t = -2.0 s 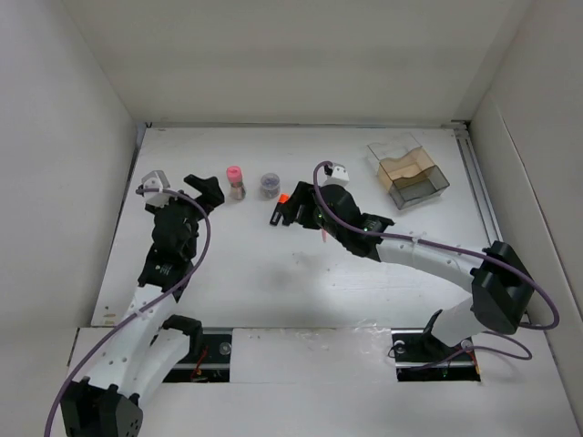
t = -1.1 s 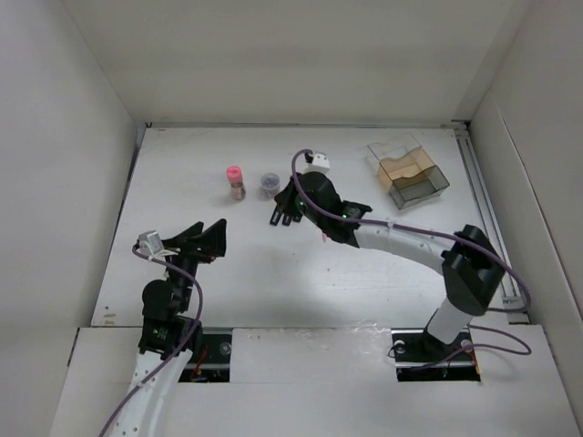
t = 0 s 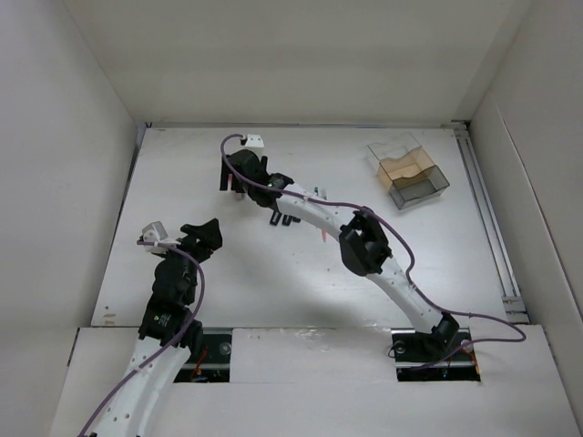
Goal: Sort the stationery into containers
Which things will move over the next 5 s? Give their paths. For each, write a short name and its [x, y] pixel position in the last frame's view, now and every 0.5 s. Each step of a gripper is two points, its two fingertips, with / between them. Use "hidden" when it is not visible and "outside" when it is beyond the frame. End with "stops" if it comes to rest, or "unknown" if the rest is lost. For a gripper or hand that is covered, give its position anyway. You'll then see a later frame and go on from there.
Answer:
pink-capped tube: [236, 183] [248, 174] [331, 121] [405, 112] [411, 127] [410, 138] stops
robot's left gripper: [193, 232]/[215, 219] [198, 228]/[216, 218] [211, 227]/[233, 219] [219, 225]/[241, 219] [221, 224]/[243, 219] [221, 224]/[243, 219] [217, 225]/[239, 219] [207, 228]/[229, 220] stops
robot's right gripper: [223, 179]/[247, 179] [232, 170]/[246, 170] [379, 72]/[389, 82] [411, 101]/[420, 111] [419, 113]/[428, 123] [412, 122]/[428, 137] [383, 104]/[397, 114] [260, 159]/[287, 162] [258, 173]/[283, 173] [263, 180]/[280, 180] [313, 128]/[332, 134]

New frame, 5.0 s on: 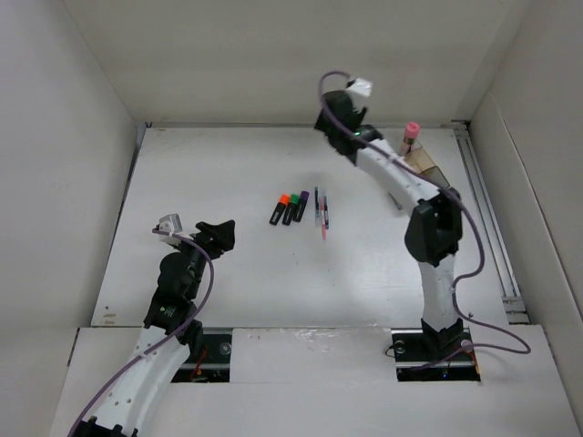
robot's left gripper: [209, 228]/[232, 221] [211, 228]/[233, 220] [212, 227]/[234, 220] [213, 227]/[235, 220] [213, 227]/[235, 220] [214, 227]/[235, 220] [220, 231]/[241, 224] [224, 231]/[245, 225] stops
robot's right gripper: [326, 120]/[344, 127] [387, 119]/[403, 130] [380, 137]/[395, 146] [380, 136]/[395, 146] [380, 140]/[394, 149] [378, 141]/[396, 153] [327, 197]/[327, 197] [324, 214]/[333, 216] [326, 219]/[332, 220] [331, 217]/[331, 217] [386, 159]/[386, 159]

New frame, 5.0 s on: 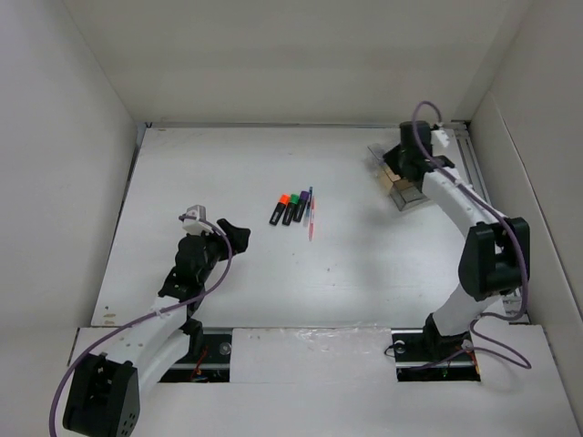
pink pen: [312, 218] [312, 218] [312, 218] [312, 218] [312, 218] [312, 218] [313, 217] [345, 196] [403, 171] stops
robot's right gripper: [386, 159]/[386, 159] [400, 163]/[400, 163] [399, 161]/[400, 169] [388, 152]/[389, 154] [311, 201]/[319, 204] [315, 208]/[319, 209] [313, 215]/[316, 216] [343, 199]/[344, 200] [410, 167]/[410, 167] [403, 167]/[403, 168] [409, 163]/[410, 172]

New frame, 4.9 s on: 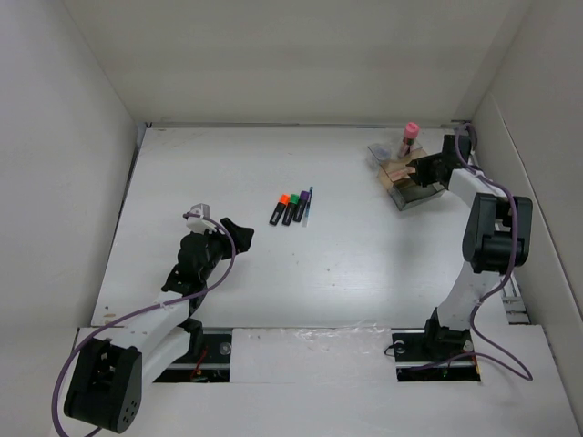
teal pen: [308, 207] [308, 207] hidden hidden [312, 204] [337, 192] [384, 177] [407, 171] [407, 173] hidden [407, 173]
robot's right gripper: [408, 165]/[409, 173] [386, 156]/[387, 158] [300, 208]/[308, 211] [309, 205]/[314, 207] [309, 206]/[312, 207] [336, 198]/[337, 199] [410, 161]/[410, 162] [403, 166]/[404, 167] [407, 165]/[409, 175] [343, 170]/[343, 170] [301, 195]/[311, 198]

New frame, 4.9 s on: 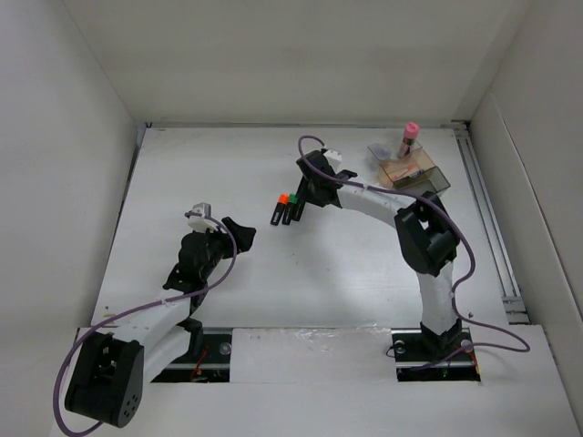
purple-capped highlighter: [300, 206] [300, 206] [303, 208] [361, 199] [418, 190] stops
green-capped highlighter: [290, 209] [290, 209] [290, 209] [290, 209] [290, 209] [290, 209] [290, 209] [290, 209] [294, 209] [356, 191] [420, 175]
robot's right gripper: [301, 194]/[311, 198] [301, 199]/[312, 202] [301, 204]/[310, 206] [340, 197]/[346, 199] [426, 178]/[429, 184] [423, 177]/[428, 189] [352, 173]/[352, 173] [285, 205]/[300, 209] [288, 206]/[301, 209] [321, 206]/[327, 208] [426, 173]/[429, 179]

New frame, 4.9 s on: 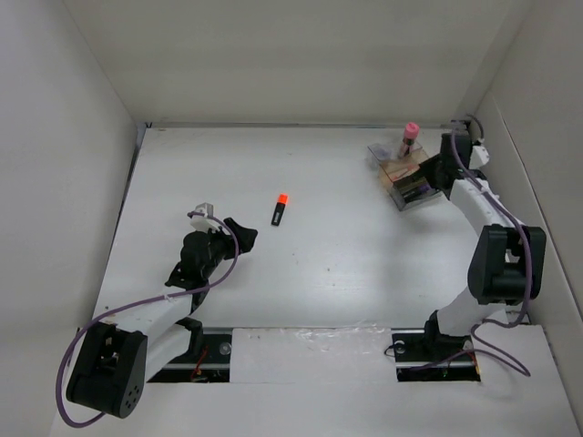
green-capped highlighter: [422, 173] [416, 181] [413, 189] stops
orange-capped highlighter: [279, 209] [279, 209] [279, 209] [279, 209] [279, 209] [285, 210] [360, 183] [407, 181] [414, 187] [416, 194] [416, 196]
robot's right gripper: [420, 167]/[424, 173] [418, 179]/[421, 186] [419, 171]/[423, 184] [321, 181]/[321, 181] [273, 203]/[293, 207] [286, 207]/[292, 207] [337, 189]/[344, 193] [419, 175]/[423, 182] [421, 176]/[423, 183] [422, 173]/[428, 187] [422, 155]/[432, 181]

